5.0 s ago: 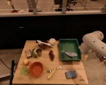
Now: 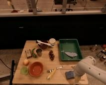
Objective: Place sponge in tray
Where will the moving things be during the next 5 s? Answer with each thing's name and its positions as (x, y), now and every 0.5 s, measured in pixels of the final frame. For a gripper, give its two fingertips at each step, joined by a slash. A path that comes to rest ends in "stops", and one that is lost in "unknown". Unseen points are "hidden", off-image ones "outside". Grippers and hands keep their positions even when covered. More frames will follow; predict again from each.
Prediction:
blue sponge: (71, 74) (71, 74) (71, 74) (71, 74) (71, 74) (71, 74) (71, 74) (71, 75) (72, 75) (72, 76) (72, 77)
robot's right gripper: (76, 82)/(72, 68) (76, 83)/(72, 69) (75, 83)/(71, 69) (74, 83)/(70, 70) (74, 83)/(71, 71) (74, 83)/(70, 70) (73, 84)/(69, 71) (73, 82)/(69, 72) (71, 79)/(70, 76) (71, 78)/(71, 77) (72, 77)/(72, 76)

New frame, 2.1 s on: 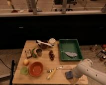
blue sponge: (71, 74) (71, 74) (71, 74) (71, 75) (72, 76) (72, 76) (72, 76) (72, 74) (72, 72) (72, 70) (72, 69)
robot's right gripper: (74, 83)/(70, 70) (74, 84)/(70, 70) (73, 84)/(69, 71) (72, 81)/(70, 73) (71, 78)/(70, 77) (71, 77)/(71, 77) (72, 77)/(72, 76) (72, 76)/(72, 75) (73, 73)/(72, 72) (73, 70)/(73, 70) (72, 67)/(72, 67)

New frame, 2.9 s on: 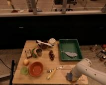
blue sponge: (72, 77) (72, 75) (72, 73) (72, 71) (72, 69) (72, 67) (72, 65) (72, 63) (72, 61) (72, 59) (72, 58)
robot's right gripper: (72, 77)/(72, 76) (72, 76)/(72, 75) (73, 73)/(73, 73) (73, 71)/(72, 70) (72, 68)/(72, 68) (72, 66)/(72, 65) (72, 63)/(72, 62) (73, 62)/(72, 61) (73, 61)/(72, 60) (72, 60)/(72, 59) (72, 58)/(72, 57)

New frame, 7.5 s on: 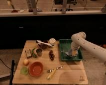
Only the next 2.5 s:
blue sponge: (73, 53) (73, 53) (73, 53) (72, 53) (71, 52) (71, 51)
robot's right gripper: (72, 54)/(72, 52) (73, 54)/(72, 52) (73, 53)/(72, 52) (72, 53)/(71, 52) (70, 52)/(70, 51) (70, 51)/(70, 51)

